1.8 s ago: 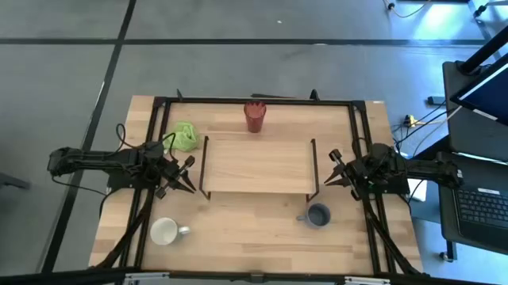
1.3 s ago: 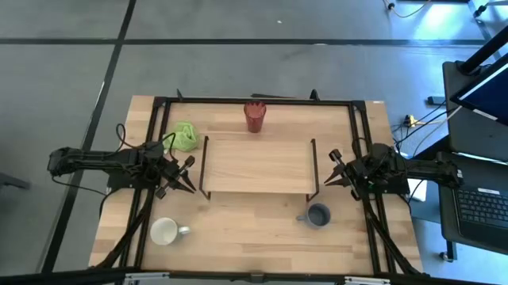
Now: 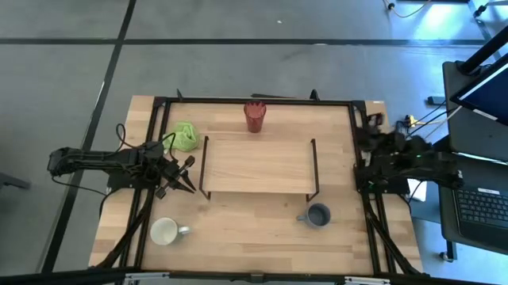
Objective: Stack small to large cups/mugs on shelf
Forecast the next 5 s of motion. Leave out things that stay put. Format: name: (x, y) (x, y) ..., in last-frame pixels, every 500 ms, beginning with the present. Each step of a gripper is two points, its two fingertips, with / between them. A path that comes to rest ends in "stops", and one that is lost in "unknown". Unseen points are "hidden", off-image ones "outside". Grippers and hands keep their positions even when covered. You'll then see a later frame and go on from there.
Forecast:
robot's right gripper: (357, 128)/(357, 127) (363, 125)/(363, 123) (335, 139)/(336, 138) (334, 139)/(334, 138) (329, 114)/(329, 113) (331, 55)/(332, 55) (290, 71)/(291, 71) (281, 84)/(282, 83) (263, 98)/(269, 95) (262, 107)/(269, 103) (261, 112)/(268, 108)

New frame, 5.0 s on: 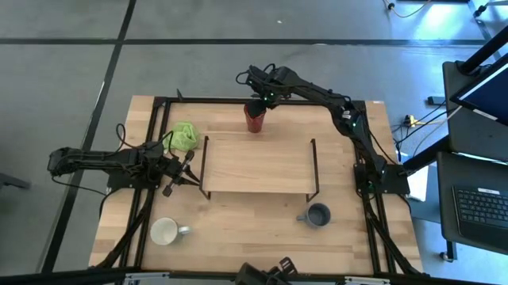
red plastic cup: (255, 116) (263, 117) (272, 118) (280, 119) (287, 142) (297, 153) (295, 155) (296, 153) (297, 156) stops
robot's right gripper: (261, 112)/(268, 108) (262, 109)/(263, 108) (291, 93)/(291, 93) (295, 109)/(295, 109) (301, 138)/(301, 138) (311, 145)/(311, 145) (308, 143)/(308, 143) (309, 148)/(309, 148) (308, 145)/(309, 144) (308, 145)/(311, 142) (297, 111)/(297, 107)

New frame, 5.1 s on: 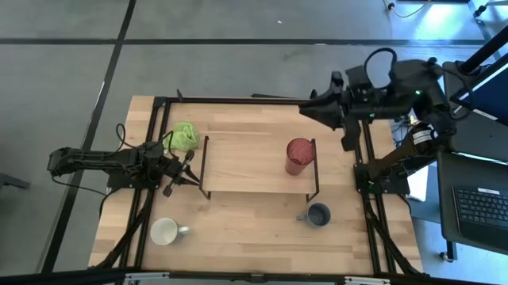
robot's left gripper: (201, 184)/(200, 185) (206, 168)/(205, 170) (203, 168)/(203, 169) (201, 163)/(201, 165) (199, 161)/(199, 162) (195, 151)/(195, 153) (174, 147)/(173, 149) (160, 146)/(159, 147) (174, 150)/(174, 151) (184, 164)/(184, 164) (191, 167)/(191, 167)

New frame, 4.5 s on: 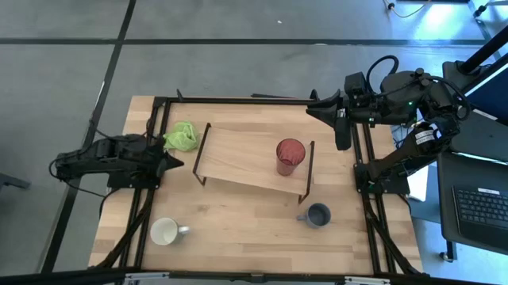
robot's left gripper: (184, 164)/(184, 164) (191, 167)/(191, 167) (197, 171)/(197, 171) (198, 180)/(198, 180) (201, 190)/(201, 190) (200, 189)/(200, 189) (198, 194)/(198, 194) (200, 189)/(200, 189) (201, 192)/(201, 192) (198, 189)/(198, 189) (161, 188)/(161, 188)
robot's right gripper: (307, 111)/(308, 107) (307, 111)/(308, 107) (308, 111)/(309, 107) (312, 108)/(313, 104) (317, 105)/(319, 101) (321, 110)/(323, 107) stops

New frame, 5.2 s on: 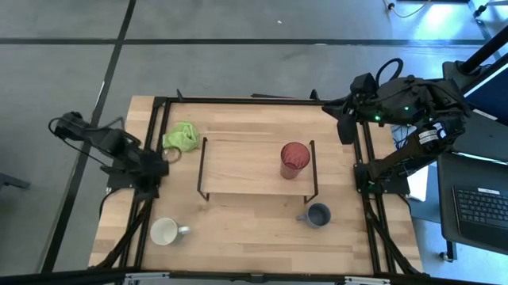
white mug: (166, 231) (166, 231) (166, 231) (166, 231) (166, 231) (167, 231) (167, 232) (167, 232) (167, 234) (174, 231) (172, 217)
robot's left gripper: (159, 198)/(159, 198) (162, 202)/(162, 202) (168, 199)/(168, 200) (154, 209)/(154, 214) (151, 225)/(152, 229) (156, 223)/(159, 226) (153, 226)/(157, 229) (151, 231)/(156, 233) (158, 229)/(158, 229) (168, 217)/(168, 218) (168, 200)/(168, 200)

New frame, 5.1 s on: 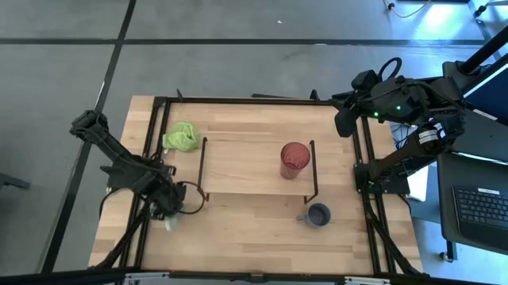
robot's left gripper: (169, 196)/(169, 196) (166, 202)/(166, 203) (169, 204)/(168, 207) (164, 197)/(162, 202) (160, 193)/(163, 197) (150, 207)/(155, 209) (144, 210)/(152, 214) (147, 211)/(155, 214) (149, 214)/(157, 217) (153, 215)/(158, 217) (156, 216)/(156, 216)

